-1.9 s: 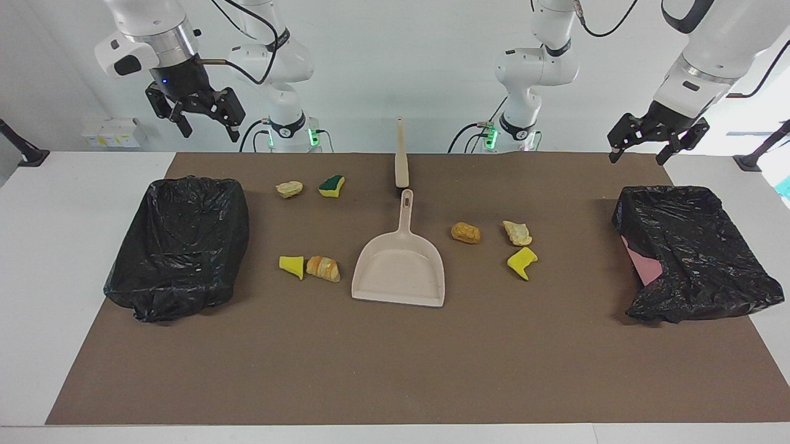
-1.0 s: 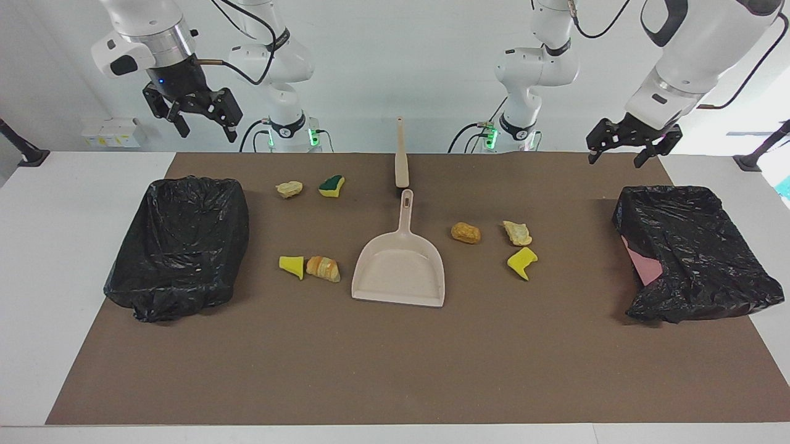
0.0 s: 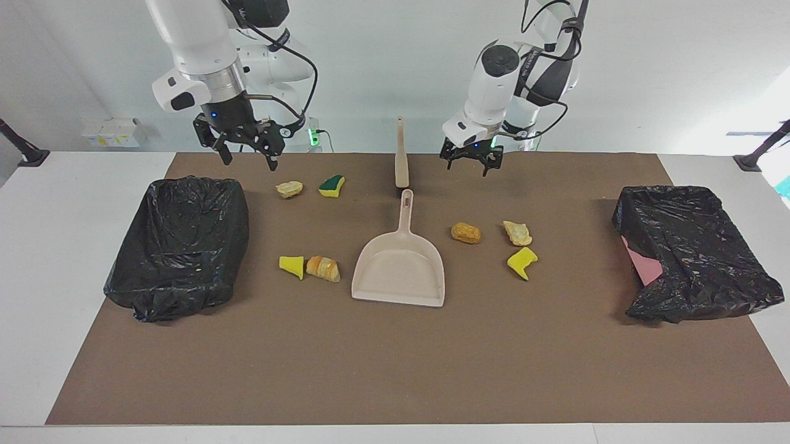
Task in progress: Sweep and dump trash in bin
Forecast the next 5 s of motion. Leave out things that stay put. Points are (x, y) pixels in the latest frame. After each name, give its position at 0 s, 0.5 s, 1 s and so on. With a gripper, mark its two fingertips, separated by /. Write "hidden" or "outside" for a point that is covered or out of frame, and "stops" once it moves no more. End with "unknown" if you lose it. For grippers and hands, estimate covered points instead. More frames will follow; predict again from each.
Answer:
beige dustpan: (399, 261) (399, 261) (399, 261) (399, 261) (399, 261) (402, 261) (405, 264) (400, 271) (388, 273) (392, 260) (395, 243)
beige hand brush: (401, 160) (401, 160) (401, 160) hidden hidden hidden hidden (460, 178) (490, 190) (528, 210) (530, 222)
robot's left gripper: (449, 168)/(481, 174) (410, 156)/(438, 162) (389, 137)/(416, 143) (387, 145)/(413, 149) (394, 148)/(402, 149) (402, 146)/(409, 147) (426, 155)/(434, 155) (451, 159)/(459, 159) (475, 169)/(484, 168) (517, 194)/(526, 192) (515, 206)/(524, 205)
robot's right gripper: (232, 162)/(274, 168) (293, 184)/(333, 188) (350, 204)/(387, 207) (373, 213)/(407, 214) (391, 220)/(423, 220) (394, 221)/(419, 221) (400, 223)/(411, 223) (378, 229)/(389, 227) (347, 240)/(356, 233) (347, 236)/(353, 227) (354, 226)/(358, 217)

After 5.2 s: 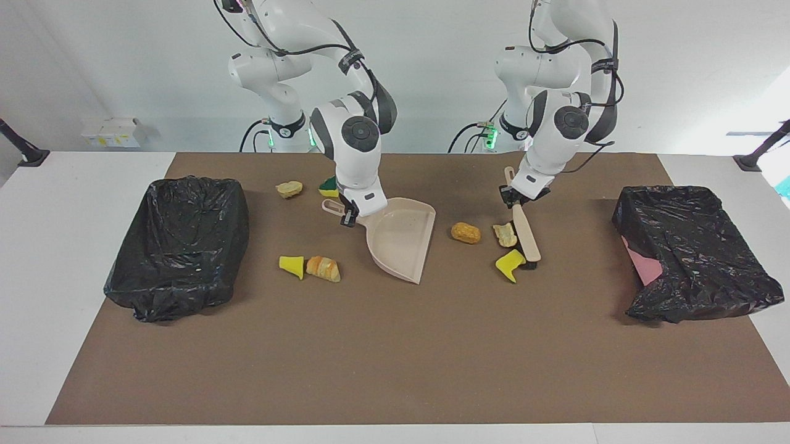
beige dustpan: (395, 236) (392, 236) (392, 236) (393, 236) (391, 236) (371, 234) (305, 215) (234, 192) (169, 187) (135, 190) (124, 196)
beige hand brush: (522, 226) (490, 228) (445, 218) (416, 218) (444, 227) (456, 218) (439, 194) (425, 184) stops
brown bread nugget: (465, 232) (456, 230) (423, 231) (384, 241) (382, 241) (362, 239) (297, 222) (223, 199) (160, 191) (152, 195) (180, 202)
larger pale food scrap: (505, 233) (477, 234) (438, 235) (399, 254) (397, 253) (379, 252) (315, 234) (240, 211) (177, 205) (164, 212) (181, 226)
L-shaped yellow sponge piece: (510, 264) (478, 266) (444, 263) (421, 254) (418, 253) (400, 250) (336, 228) (263, 205) (201, 200) (188, 207) (203, 213)
robot's left gripper: (509, 207)/(517, 206) (478, 210)/(486, 210) (432, 199)/(440, 200) (401, 195)/(409, 197) (436, 209)/(444, 210) (445, 202)/(453, 202) (425, 176)/(433, 175) (413, 170)/(420, 169) (406, 178)/(434, 174) (440, 202)/(470, 200) (502, 208)/(536, 209)
robot's right gripper: (351, 224)/(355, 214) (350, 228)/(352, 218) (349, 229)/(351, 220) (349, 229)/(352, 220) (349, 229)/(351, 220) (332, 233)/(334, 223) (253, 214)/(256, 203) (180, 181)/(186, 171) (95, 170)/(102, 161) (71, 176)/(75, 166) (68, 181)/(70, 171)

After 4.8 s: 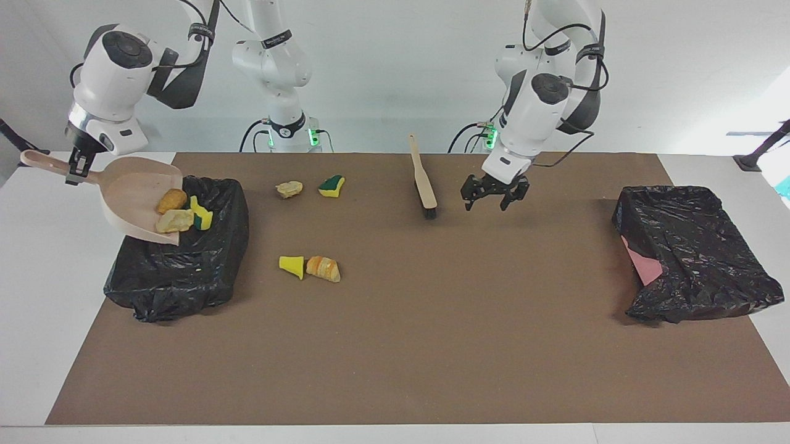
beige dustpan: (130, 196) (117, 195) (115, 180) (181, 208) (254, 235) (344, 254) (410, 270) (442, 276) stops
brown bread nugget: (172, 201) (189, 203) (172, 213) stops
larger pale food scrap: (175, 221) (188, 232) stops
robot's left gripper: (470, 209)/(502, 209) (533, 205)/(569, 207) (581, 178)/(623, 180) (594, 166)/(637, 168) stops
robot's right gripper: (71, 182)/(74, 171) (57, 176)/(60, 165) (50, 154)/(56, 143) (121, 178)/(130, 168) (216, 189)/(229, 183) (327, 201)/(341, 199) (396, 223)/(408, 222) (430, 231)/(441, 231) (430, 233)/(441, 233) (415, 229)/(441, 229) (417, 181)/(449, 179)

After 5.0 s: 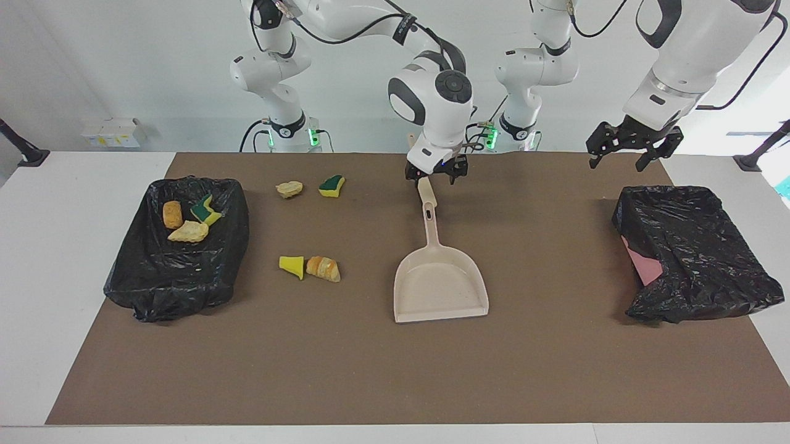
beige dustpan: (441, 279) (441, 279) (441, 279) (441, 279) (441, 279) (441, 279) (438, 278) (431, 276) (440, 267) (454, 250) (470, 244)
beige hand brush: (422, 181) (422, 181) (422, 181) (422, 181) (422, 181) (384, 170) (342, 161) (299, 162) (285, 156) (286, 165) (295, 183)
robot's left gripper: (595, 165)/(638, 167) (595, 165)/(638, 167) (574, 162)/(617, 166) (518, 194)/(560, 199) (453, 230)/(491, 233) (423, 237)/(457, 240) (413, 231)/(444, 233) (421, 231)/(432, 231) (450, 215)/(462, 218) (485, 204)/(494, 211) (516, 214)/(522, 224)
robot's right gripper: (417, 184)/(450, 182) (406, 147)/(433, 144) (400, 144)/(424, 141) (407, 147)/(419, 145) (408, 146)/(416, 145) (385, 129)/(394, 129) (350, 122)/(358, 126) (318, 119)/(325, 123) (304, 118)/(311, 122) (303, 129)/(310, 133) (316, 144)/(323, 148)

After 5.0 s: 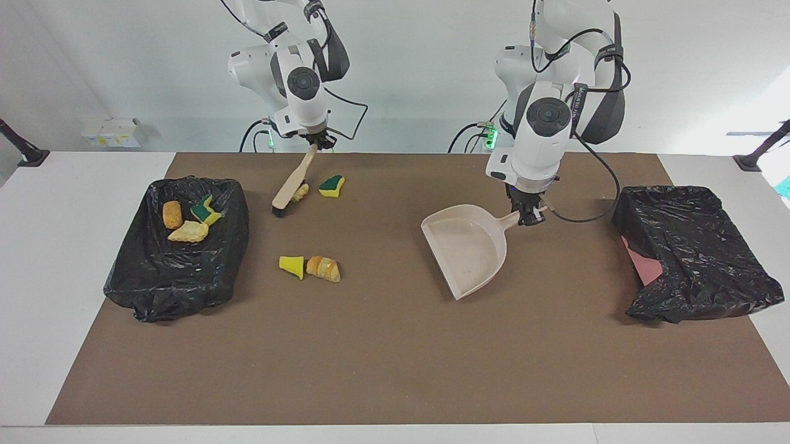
beige dustpan: (470, 244) (459, 234) (440, 228) (427, 223) (429, 222) (433, 223) (436, 227) (434, 232) (433, 234) (423, 226) (417, 221)
beige hand brush: (294, 183) (322, 202) (331, 187) (338, 174) (338, 167) (337, 165) (349, 180) (372, 195) (365, 193) (333, 198) (324, 202)
smaller pale food scrap: (299, 192) (329, 220) (332, 224) (334, 227) (334, 227) (333, 227) (335, 231) (339, 237) (339, 237) (334, 238) (340, 240)
green and yellow sponge piece: (331, 186) (337, 192) (337, 192) (337, 192) (336, 192) (336, 193) (350, 208) (377, 227) (379, 221) (372, 217) (368, 216)
robot's left gripper: (515, 214)/(522, 223) (508, 219)/(510, 229) (477, 210)/(478, 220) (466, 207)/(468, 216) (465, 206)/(467, 215) (478, 212)/(479, 221) (481, 214)/(483, 223) (479, 215)/(482, 224) (476, 214)/(479, 223) (465, 207)/(468, 215) (459, 199)/(462, 207)
robot's right gripper: (314, 144)/(321, 147) (341, 162)/(349, 165) (372, 158)/(380, 161) (367, 129)/(373, 135) (366, 120)/(372, 125) (370, 130)/(375, 135) (371, 150)/(376, 154) (388, 152)/(396, 154) (367, 152)/(376, 152) (334, 158)/(342, 159) (318, 162)/(326, 163)

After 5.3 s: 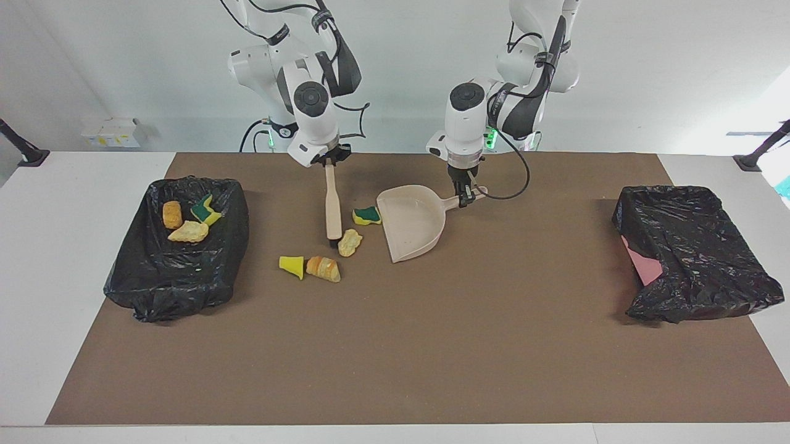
beige hand brush: (332, 203) (385, 190) (360, 202) (281, 234) (288, 243) (319, 243) (374, 214) (374, 205) (366, 218) (372, 224) (378, 218)
smaller pale food scrap: (349, 242) (374, 234) (374, 238) (372, 239) (372, 239) (374, 237) (399, 219) (393, 219) (392, 221) (394, 220) (399, 216)
green and yellow sponge piece: (367, 216) (409, 213) (409, 215) (409, 220) (409, 220) (410, 218) (418, 215) stops
yellow sponge wedge: (293, 265) (293, 265) (293, 265) (293, 265) (310, 265) (336, 261) (394, 230) (395, 222) (386, 235) (388, 231) (391, 222)
striped croissant piece: (323, 269) (323, 269) (323, 269) (323, 269) (337, 271) (355, 272) (383, 261) (384, 262) (386, 260) (390, 257) (394, 249)
robot's right gripper: (325, 164)/(334, 164) (367, 154)/(375, 152) (350, 158)/(358, 156) (281, 190)/(291, 191) (261, 201)/(270, 201) (307, 200)/(316, 199) (352, 176)/(360, 173) (349, 164)/(357, 161) (332, 193)/(341, 191) (334, 202)/(342, 198) (353, 166)/(360, 162)

